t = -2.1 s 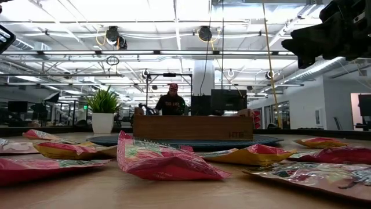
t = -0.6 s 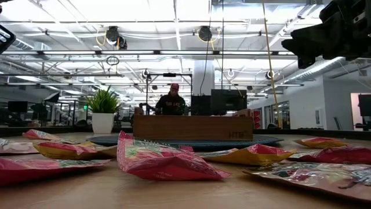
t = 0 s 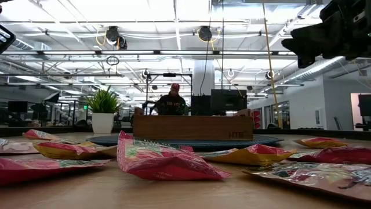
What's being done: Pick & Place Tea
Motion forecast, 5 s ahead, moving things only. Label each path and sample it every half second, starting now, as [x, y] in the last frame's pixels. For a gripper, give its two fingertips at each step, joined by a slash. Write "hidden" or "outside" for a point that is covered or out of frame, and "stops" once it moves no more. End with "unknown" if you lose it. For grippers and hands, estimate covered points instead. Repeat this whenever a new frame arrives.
yellow tea packet: [321, 143] [321, 143] [321, 143] [321, 143] [320, 143] [319, 131] [318, 100] [293, 74] [253, 52] [212, 31] [203, 34]
robot's right gripper: [289, 34]/[281, 42] [294, 6]/[284, 18] [287, 58]/[280, 61] [356, 138]/[331, 124] [335, 160]/[319, 145] [350, 174]/[347, 171] [339, 115]/[339, 115] [259, 64]/[259, 64] [224, 47]/[224, 47] [204, 34]/[204, 34] [206, 34]/[206, 34]

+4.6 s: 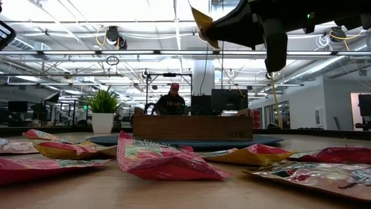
yellow tea packet: [204, 26] [203, 36] [202, 45] [200, 53] [199, 54] [199, 52] [200, 48] [200, 43] [199, 41] stops
robot's left gripper: outside outside outside [111, 19]/[110, 14] [152, 41]/[158, 30] [168, 43]/[173, 30] [182, 32]/[188, 20] [186, 40]/[192, 28] [188, 37]/[194, 22] [188, 35]/[194, 20] [192, 27]/[192, 26]
robot's right gripper: [204, 32]/[205, 32] [206, 34]/[206, 34] [203, 46]/[204, 46] [200, 60]/[200, 60] [200, 60]/[200, 59] [201, 61]/[201, 60] [203, 58]/[203, 57] [201, 50]/[201, 49] stops

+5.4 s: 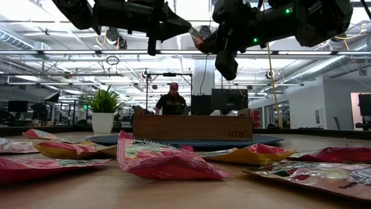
yellow tea packet: [199, 39] [199, 39] [199, 40] [183, 36] [165, 49] [148, 62] [154, 60] [162, 90] [163, 104] [160, 110] [159, 115]
robot's left gripper: [191, 28]/[192, 25] [190, 32]/[193, 24] [192, 27]/[192, 27] [176, 21]/[176, 21] [150, 41]/[150, 41] [141, 45]/[141, 45] [143, 40]/[143, 40] [156, 74]/[156, 74] [157, 89]/[157, 89] [155, 98]/[155, 98] [154, 99]/[154, 100]
robot's right gripper: [199, 47]/[200, 47] [198, 47]/[198, 46] [198, 47]/[198, 46] [201, 48]/[203, 44] [210, 52]/[211, 51] [232, 45]/[230, 47] [242, 50]/[240, 52] stops

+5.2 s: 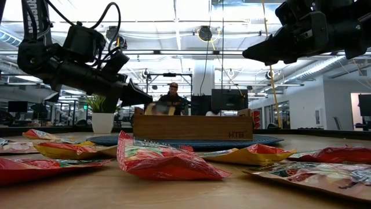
robot's left gripper: [154, 98]/[154, 100] [162, 78]/[163, 78] [167, 90]/[167, 90] [161, 114]/[161, 114] [159, 132]/[159, 132] [161, 127]/[161, 127] [162, 114]/[162, 114] [163, 94]/[164, 95] [162, 101]/[161, 101] [159, 114]/[158, 113] [159, 114]/[157, 114]

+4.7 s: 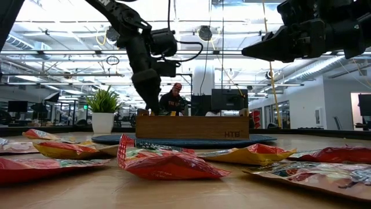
yellow tea packet: [162, 122] [162, 123] [162, 123] [165, 111] [163, 114] [162, 116] [161, 117] [162, 120] [162, 122] hidden hidden
robot's left gripper: [160, 115]/[158, 114] [158, 114]/[158, 114] [159, 113]/[159, 113] [164, 98]/[164, 98] [160, 101]/[160, 101] [159, 108]/[159, 108] [160, 105]/[160, 105] [163, 102]/[162, 104] [161, 102]/[160, 102] [161, 125]/[161, 125] [165, 132]/[165, 132]

